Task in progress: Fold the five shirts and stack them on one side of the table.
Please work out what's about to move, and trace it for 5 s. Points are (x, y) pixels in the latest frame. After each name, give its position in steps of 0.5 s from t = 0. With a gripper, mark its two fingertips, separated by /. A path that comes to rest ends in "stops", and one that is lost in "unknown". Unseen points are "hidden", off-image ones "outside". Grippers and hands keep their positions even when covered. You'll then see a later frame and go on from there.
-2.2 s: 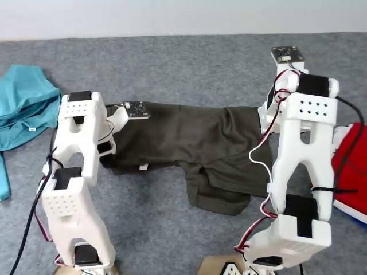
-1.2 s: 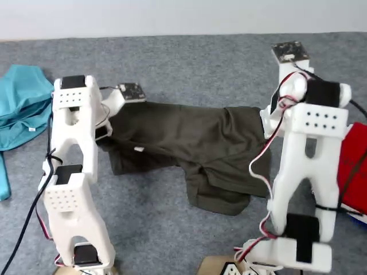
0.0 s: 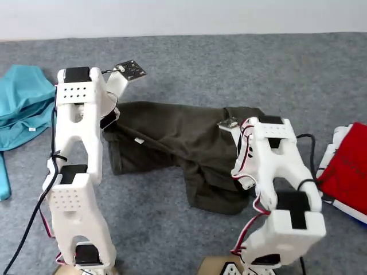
dark olive T-shirt: (193, 147) (193, 147) (190, 146) (187, 139) (188, 105) (201, 93) (199, 113) (198, 134) (193, 158) (187, 165) (187, 150)
left gripper: (105, 130)/(107, 128) (105, 130)/(107, 128) (100, 120)/(103, 117) (89, 99)/(93, 95) (57, 47)/(61, 45) (24, 34)/(29, 32) (15, 75)/(19, 73) (6, 116)/(9, 113) (4, 140)/(8, 137) (22, 127)/(28, 124) (52, 100)/(57, 99)
right gripper: (252, 194)/(253, 176) (254, 190)/(255, 183) (260, 168)/(261, 164) (274, 134)/(278, 130) (322, 72)/(326, 69) (359, 54)/(364, 51) (359, 81)/(364, 78) (360, 109)/(365, 105) (360, 121)/(365, 118) (336, 96)/(341, 93) (294, 64)/(299, 61)

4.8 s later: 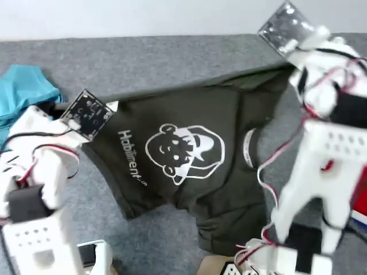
dark olive T-shirt: (187, 151) (188, 148) (187, 137) (190, 121) (191, 120) (187, 134) (190, 137) stops
left gripper: (40, 107)/(46, 104) (69, 91)/(75, 90) (93, 74)/(97, 72) (94, 54)/(98, 53) (97, 51)/(101, 49) (94, 61)/(99, 57) (105, 104)/(109, 95) (98, 119)/(93, 99) (105, 168)/(97, 143) (120, 193)/(114, 171) (125, 186)/(123, 174)
right gripper: (302, 69)/(306, 66) (283, 57)/(288, 54) (284, 46)/(290, 44) (290, 28)/(297, 23) (292, 27)/(308, 14) (301, 43)/(329, 17) (293, 78)/(316, 64) (287, 110)/(305, 96) (273, 131)/(288, 115) (269, 139)/(284, 123) (274, 144)/(288, 128)

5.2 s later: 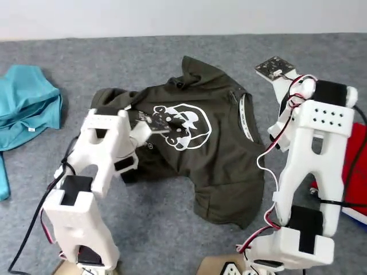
dark olive T-shirt: (188, 137) (187, 137) (188, 137) (188, 137) (187, 137) (184, 139) (181, 141) stops
left gripper: (127, 183)/(127, 175) (116, 181)/(116, 170) (118, 188)/(116, 170) (128, 190)/(127, 176) (118, 182)/(119, 178) (97, 178)/(98, 174) (82, 178)/(81, 166) (86, 180)/(83, 162) (97, 182)/(95, 162) (99, 183)/(96, 165) (92, 186)/(90, 171)
right gripper: (275, 147)/(290, 131) (275, 147)/(290, 131) (275, 147)/(290, 131) (276, 147)/(290, 131) (276, 147)/(291, 131) (276, 147)/(291, 131) (276, 147)/(291, 131) (274, 159)/(288, 143) (271, 180)/(284, 164) (288, 190)/(300, 175) (289, 191)/(301, 175)

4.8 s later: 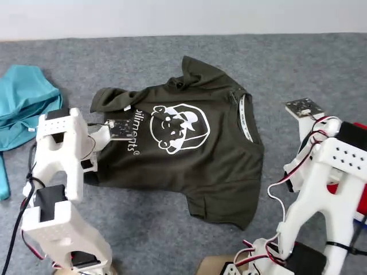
dark olive T-shirt: (181, 142) (181, 142) (181, 140) (182, 139) (183, 139) (183, 139) (183, 139) (183, 138) (183, 137) (182, 126) (178, 100)
left gripper: (93, 184)/(91, 168) (92, 189)/(89, 175) (89, 182)/(90, 177) (92, 174)/(93, 170) (94, 167)/(96, 163) (95, 161)/(97, 158) (93, 158)/(96, 155) (93, 158)/(96, 155) (93, 158)/(96, 155) (87, 141)/(90, 138) (73, 97)/(76, 94)
right gripper: (289, 191)/(301, 175) (289, 191)/(301, 175) (286, 190)/(298, 174) (269, 204)/(277, 187) (252, 218)/(256, 201) (238, 226)/(239, 209) (231, 225)/(228, 211) (235, 219)/(234, 210) (240, 213)/(239, 208) (248, 186)/(248, 181) (277, 130)/(280, 126)

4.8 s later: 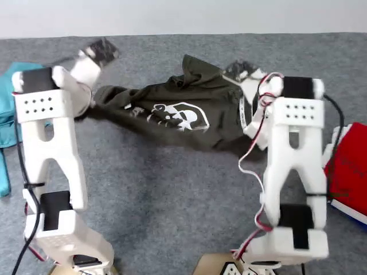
dark olive T-shirt: (181, 111) (172, 83) (174, 138) (172, 168) (176, 156) (159, 172) stops
left gripper: (80, 119)/(83, 115) (63, 65)/(67, 62) (23, 89)/(28, 87) (0, 99)/(5, 97) (40, 89)/(45, 87) (69, 83)/(73, 81) (73, 114)/(76, 111) (76, 142)/(79, 138) (82, 153)/(84, 149) stops
right gripper: (257, 155)/(259, 150) (306, 93)/(311, 89) (341, 129)/(345, 125) (359, 147)/(365, 144) (335, 98)/(341, 95) (307, 77)/(329, 66) (255, 100)/(274, 88) (205, 118)/(222, 107) (166, 123)/(181, 111) (147, 134)/(160, 122) (146, 135)/(155, 126)

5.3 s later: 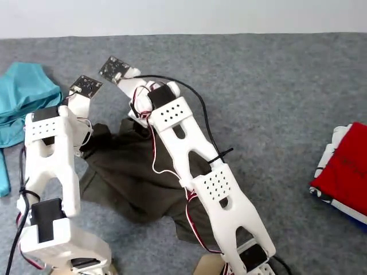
dark olive T-shirt: (159, 174) (159, 174) (159, 174) (160, 172) (161, 170) (164, 170) (164, 170) (163, 165) (162, 143) (162, 121) (175, 64)
left gripper: (82, 154)/(84, 150) (83, 155)/(85, 151) (82, 154)/(84, 150) (82, 153)/(84, 149) (82, 146)/(85, 143) (91, 144)/(94, 140) (91, 146)/(94, 142) (84, 138)/(87, 135) (69, 101)/(73, 99) (53, 65)/(58, 62) (0, 24)/(6, 23)
right gripper: (144, 132)/(158, 120) (138, 136)/(150, 125) (149, 132)/(153, 128) (165, 121)/(169, 118) (191, 112)/(195, 108) (199, 116)/(206, 110) (192, 116)/(201, 109) (195, 111)/(199, 107) (219, 78)/(223, 74) (243, 44)/(248, 41) (339, 32)/(345, 29)

